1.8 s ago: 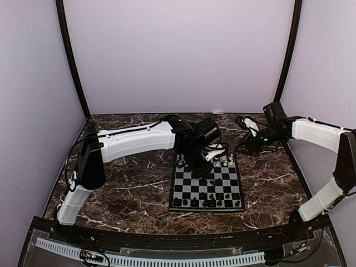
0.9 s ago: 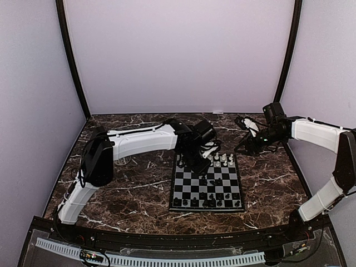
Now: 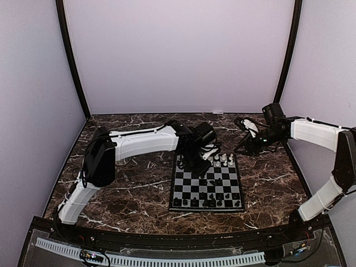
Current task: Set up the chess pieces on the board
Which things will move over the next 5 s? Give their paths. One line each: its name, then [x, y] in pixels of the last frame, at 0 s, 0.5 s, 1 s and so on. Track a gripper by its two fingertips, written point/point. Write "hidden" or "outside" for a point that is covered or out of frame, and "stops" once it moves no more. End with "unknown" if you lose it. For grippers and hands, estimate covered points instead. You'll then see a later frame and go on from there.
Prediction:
black pawn: [202, 176] hidden [195, 191] [195, 194] stops
left gripper: [201, 176]/[204, 175] [189, 186]/[192, 184] [193, 191]/[197, 189] [193, 193]/[196, 191] [193, 194]/[196, 192] [193, 194]/[197, 192] [194, 192]/[200, 190] [194, 192]/[200, 190] [194, 193]/[200, 191] stops

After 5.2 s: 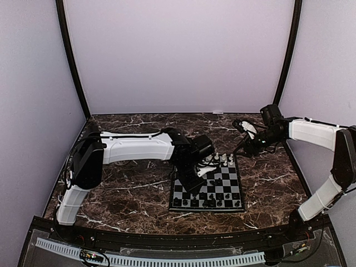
black pawn: [204, 182] [204, 182] hidden hidden [204, 182] [204, 182] [193, 182] [188, 184] [188, 187] [187, 190] [186, 194]
left gripper: [193, 195]/[197, 193] [193, 195]/[197, 194] [196, 191]/[201, 189] [200, 187]/[205, 184] [202, 181]/[208, 179] [202, 182]/[206, 181] [191, 182]/[195, 180] [187, 184]/[191, 182] [186, 187]/[190, 185] [185, 190]/[189, 188] [184, 193]/[188, 192]

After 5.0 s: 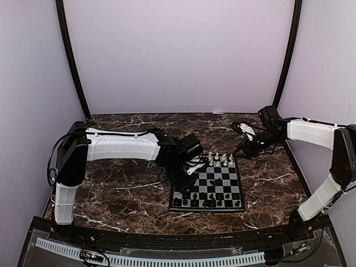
black pawn: [219, 182] [219, 182] [219, 182] [219, 182] [219, 182] [218, 182] [218, 182] [218, 181] [216, 178] [214, 174] [211, 171]
left gripper: [184, 194]/[188, 192] [179, 167]/[182, 165] [174, 141]/[176, 137] [175, 138]/[178, 135] [177, 139]/[179, 136] [176, 139]/[178, 136] [175, 137]/[177, 133] [174, 134]/[176, 131] stops
right gripper: [232, 155]/[241, 157] [225, 166]/[233, 168] [218, 177]/[224, 179] [217, 179]/[223, 180] [216, 180]/[222, 181] [216, 180]/[221, 181] [215, 180]/[220, 181] [215, 180]/[219, 181] [214, 177]/[218, 178] [212, 173]/[216, 174] [209, 169]/[213, 170]

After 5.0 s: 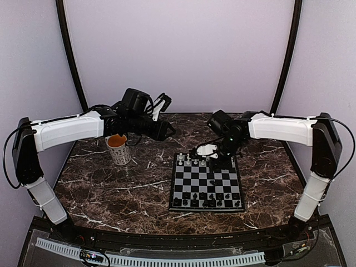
black pawn: [212, 171] [186, 179] [176, 190] [177, 193] stops
left gripper: [174, 134]/[176, 131] [168, 129]/[170, 125] [165, 127]/[167, 123] [165, 127]/[167, 123] [165, 127]/[167, 123] [165, 127]/[167, 123] [165, 127]/[167, 123] [165, 127]/[167, 123] [165, 128]/[168, 124] [166, 129]/[168, 126] [168, 132]/[171, 129]
right gripper: [210, 169]/[214, 170] [184, 177]/[188, 179] [175, 188]/[179, 189] [175, 191]/[179, 193] [180, 191]/[184, 193] [202, 185]/[207, 187] [211, 183]/[217, 186] [210, 184]/[215, 186] [210, 183]/[214, 185] [209, 182]/[213, 185] [209, 177]/[212, 179]

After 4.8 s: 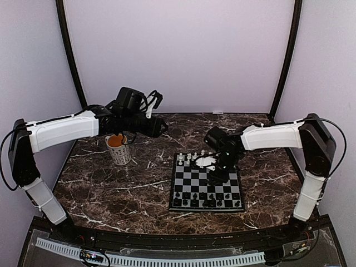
black pawn: [210, 183] [214, 169] [215, 160] [213, 156] [213, 155] [212, 154] [213, 150] [224, 150] hidden hidden hidden
left gripper: [166, 130]/[169, 127] [179, 129]/[181, 126] [196, 142]/[198, 139] [205, 154]/[209, 149] [208, 155]/[212, 150] [210, 154]/[212, 151] [211, 151]/[213, 149] [222, 151]/[225, 149] [224, 178]/[228, 175] [220, 201]/[224, 199] [224, 201]/[228, 200]
right gripper: [209, 182]/[212, 184] [213, 168]/[216, 170] [215, 159]/[217, 161] [213, 156]/[215, 158] [212, 155]/[214, 157] [212, 154]/[214, 157] [220, 150]/[226, 154] [233, 144]/[241, 148] [239, 143]/[247, 148] [239, 144]/[248, 150] [237, 145]/[247, 150]

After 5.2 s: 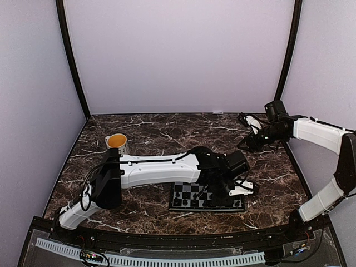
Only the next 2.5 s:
left gripper: [226, 200]/[230, 199] [228, 200]/[232, 199] [228, 200]/[232, 199] [228, 201]/[233, 199] [226, 200]/[233, 198] [196, 154]/[215, 147]
right gripper: [237, 146]/[247, 151] [237, 146]/[247, 151] [236, 146]/[246, 151] [236, 146]/[246, 151] [236, 147]/[246, 151] [243, 127]/[255, 132]

